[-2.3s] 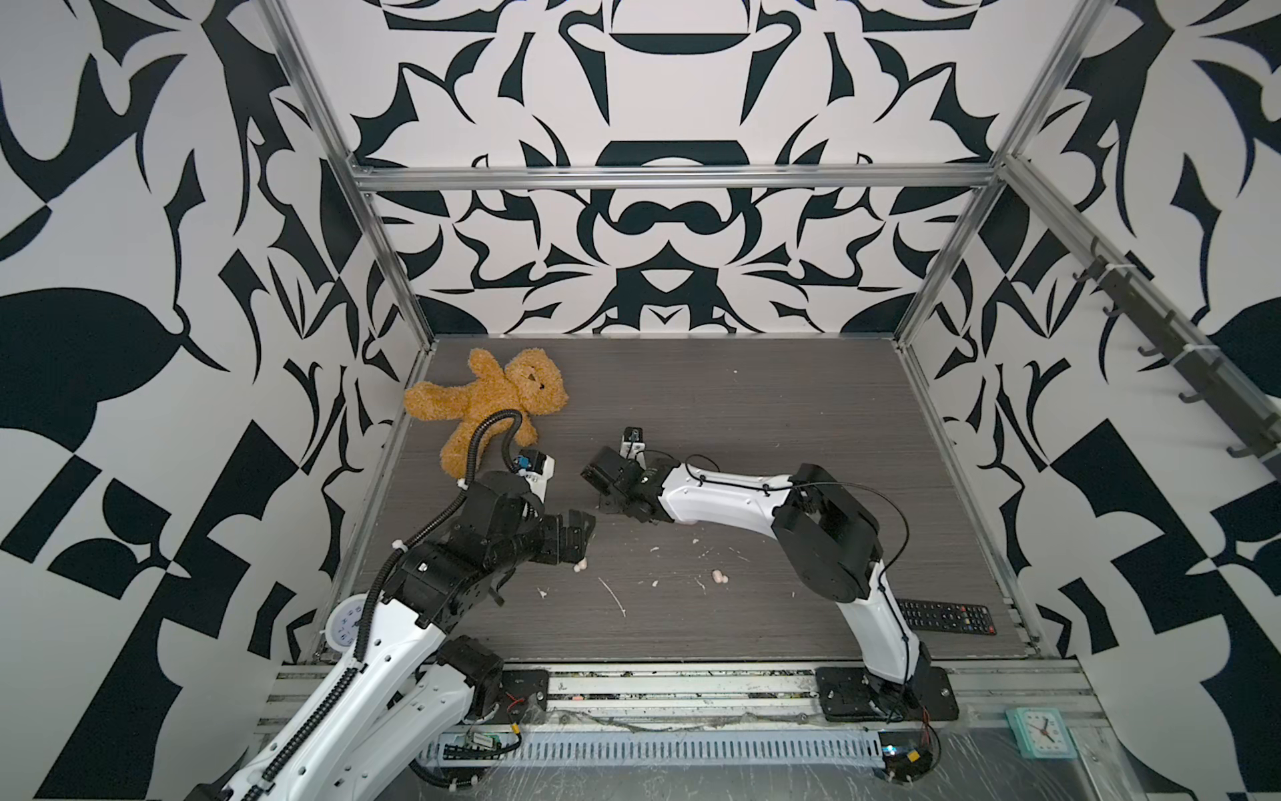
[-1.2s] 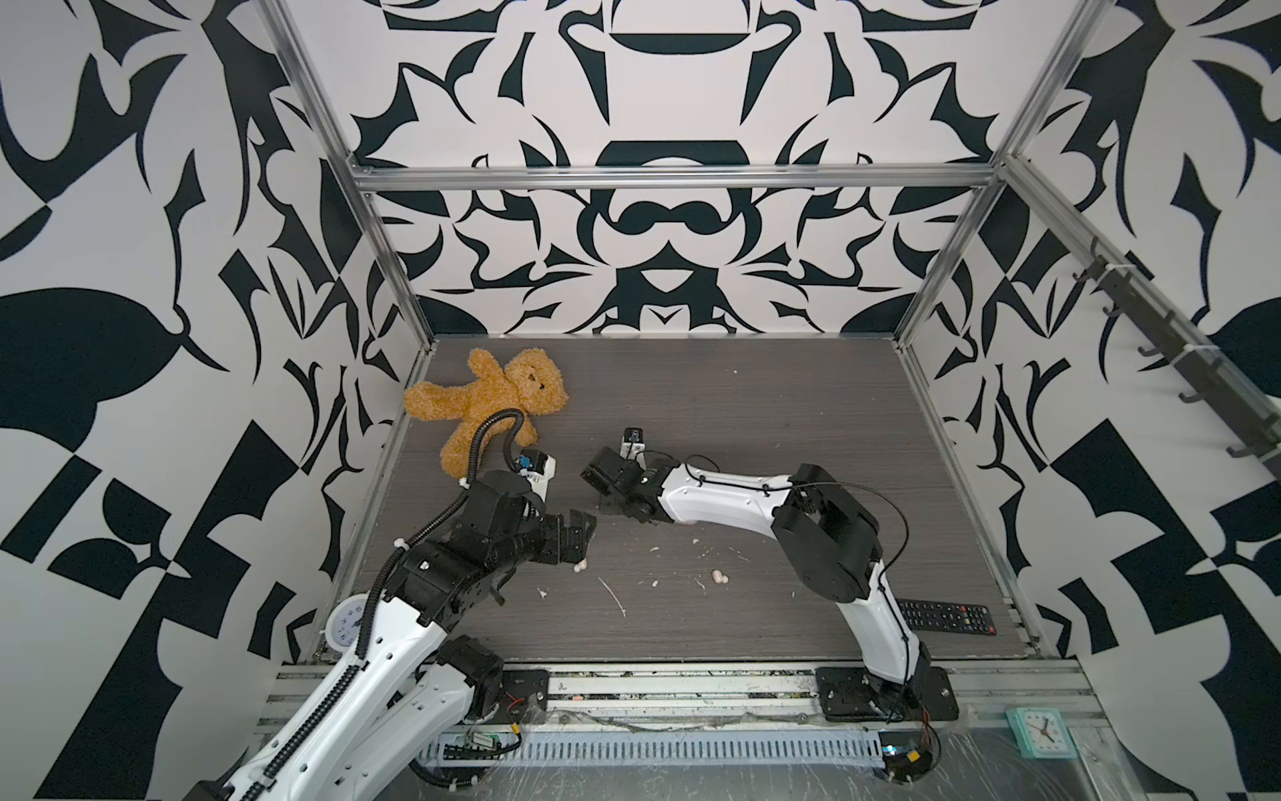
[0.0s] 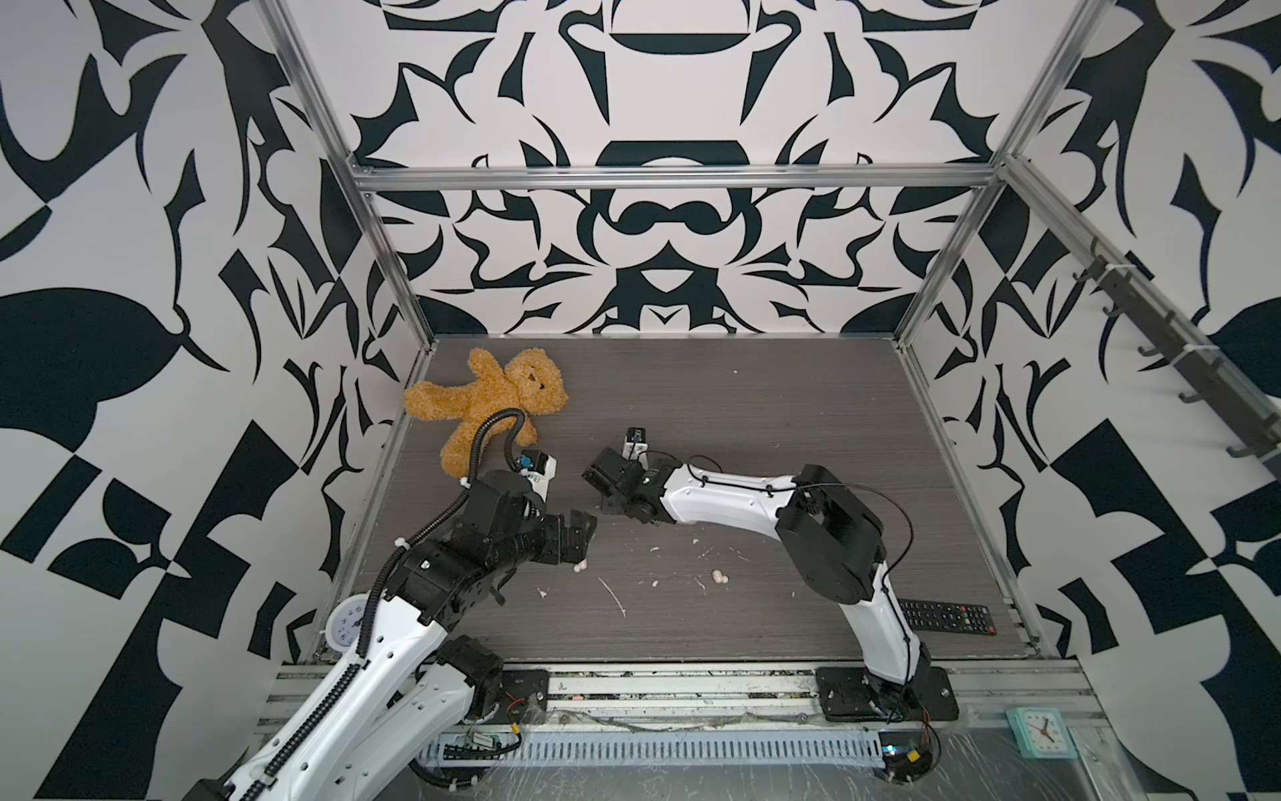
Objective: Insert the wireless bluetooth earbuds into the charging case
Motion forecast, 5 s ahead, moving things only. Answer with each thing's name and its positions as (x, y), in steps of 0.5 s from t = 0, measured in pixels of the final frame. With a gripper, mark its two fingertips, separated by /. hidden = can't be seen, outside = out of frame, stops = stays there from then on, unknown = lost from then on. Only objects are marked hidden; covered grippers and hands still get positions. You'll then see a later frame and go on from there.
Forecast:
robot's right gripper: (619, 492)/(631, 492) (616, 489)/(627, 490) (610, 493)/(627, 494) (598, 474)/(635, 473) (645, 441)/(695, 438) (650, 438)/(693, 429) (621, 440)/(657, 435) (611, 467)/(644, 467) (604, 470)/(636, 471) (600, 475)/(632, 476) (611, 480)/(647, 476)

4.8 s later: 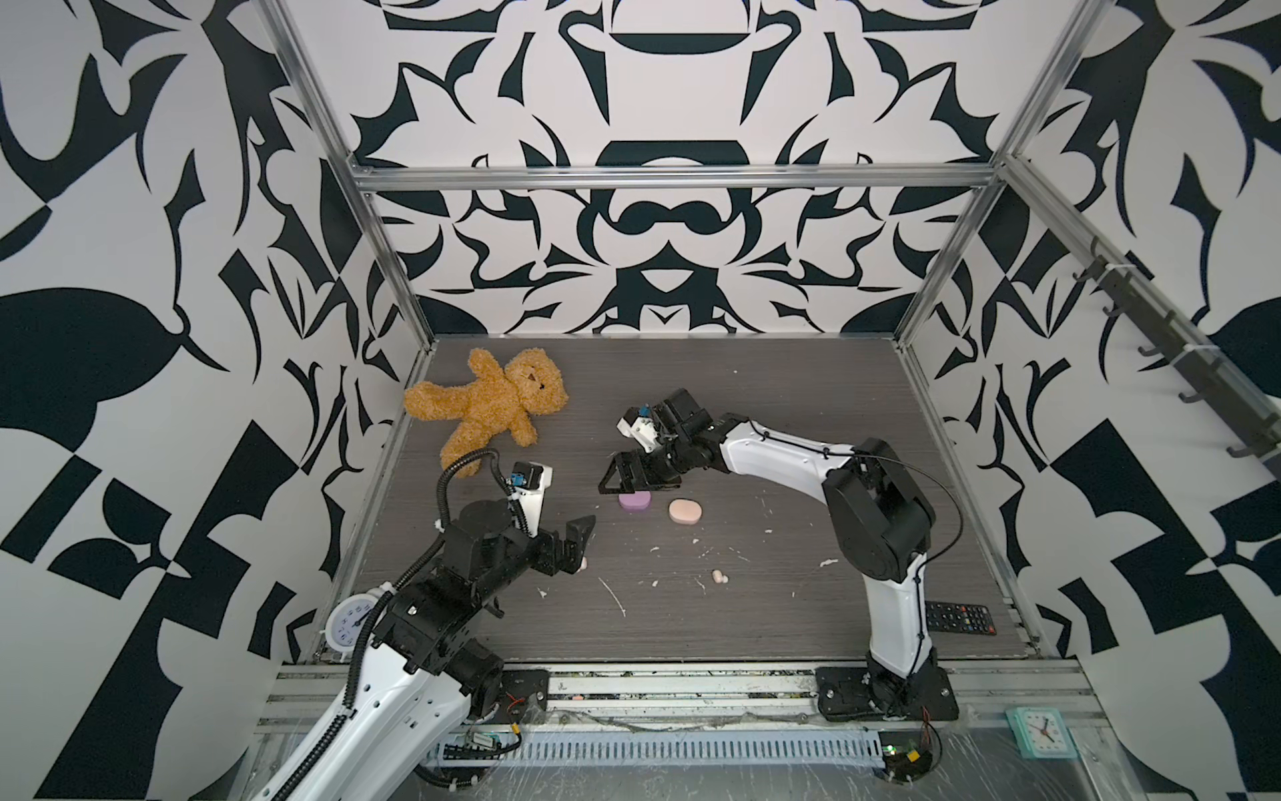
robot's left gripper: (544, 502)/(594, 520) (542, 502)/(592, 517) (532, 511)/(583, 503) (554, 561)/(605, 551) (566, 573)/(620, 582) stops
robot's right gripper: (600, 489)/(634, 487) (643, 445)/(688, 449) (686, 474)/(738, 480) (664, 497)/(717, 498) (661, 505)/(706, 507) stops

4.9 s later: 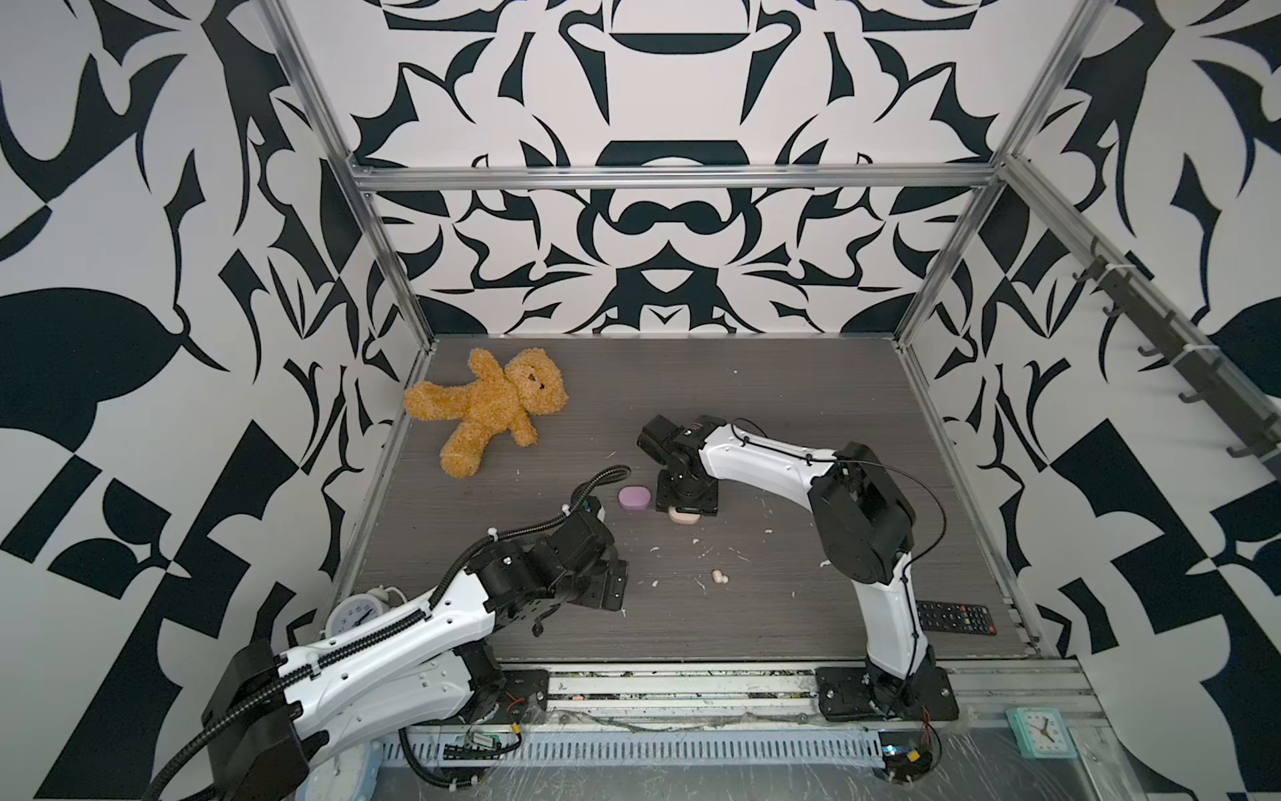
pink earbud charging case: (685, 511) (685, 507) (683, 475) hidden hidden hidden hidden hidden hidden hidden hidden
robot's left gripper: (572, 568)/(625, 580) (574, 566)/(627, 578) (606, 501)/(649, 543) (627, 504)/(649, 567) (637, 496)/(658, 557) (644, 507)/(659, 552) stops
robot's right gripper: (668, 509)/(699, 512) (670, 510)/(699, 513) (667, 470)/(697, 473) (661, 503)/(688, 495) (646, 533)/(672, 519) (639, 536)/(663, 522) stops

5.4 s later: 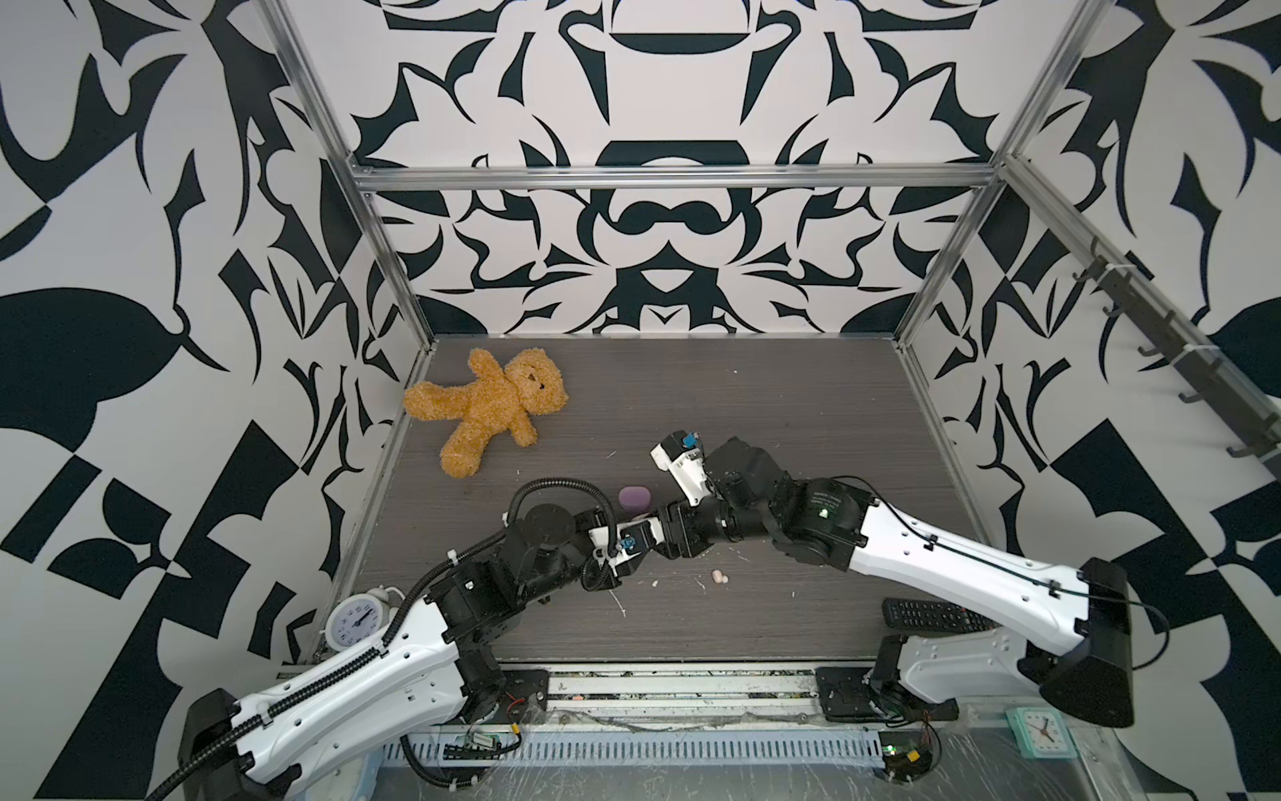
robot's left gripper: (645, 514)/(655, 544) (645, 514)/(654, 542) (644, 515)/(653, 542) (643, 514)/(652, 541) (644, 513)/(653, 540) (646, 514)/(655, 541) (647, 531)/(655, 560) (652, 564)/(659, 591) (645, 575)/(652, 602) stops
robot's right gripper: (631, 534)/(654, 523) (630, 534)/(654, 522) (629, 535)/(652, 523) (628, 534)/(652, 521) (629, 533)/(654, 520) (628, 533)/(663, 515) (643, 526)/(679, 498) (665, 575)/(682, 522) (664, 604)/(673, 543) (656, 610)/(667, 549) (654, 601)/(669, 543)

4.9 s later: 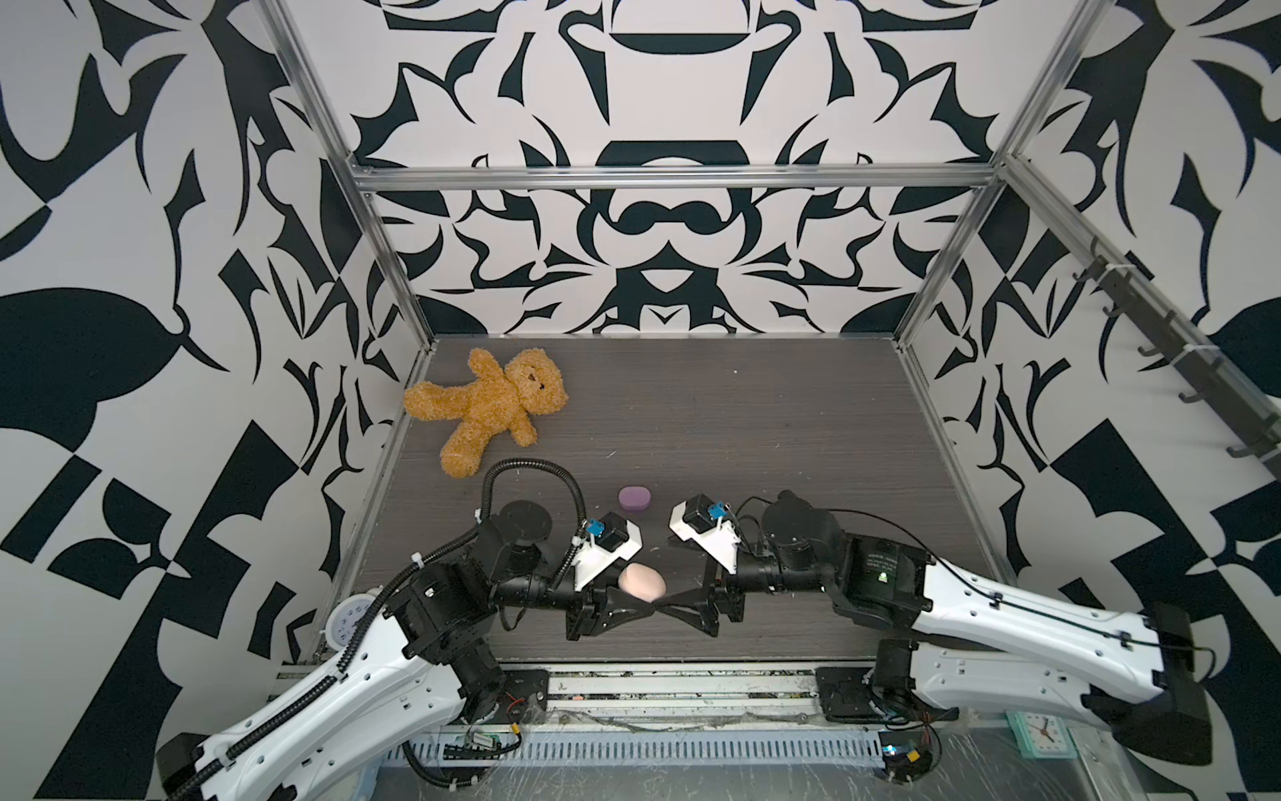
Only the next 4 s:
robot's right gripper: (654, 604)/(668, 544) (655, 594)/(672, 537) (656, 592)/(674, 535) (655, 596)/(672, 537) (651, 598)/(667, 540) (651, 590)/(670, 532) (655, 562)/(681, 510) (654, 567)/(667, 530) (650, 566)/(655, 549)

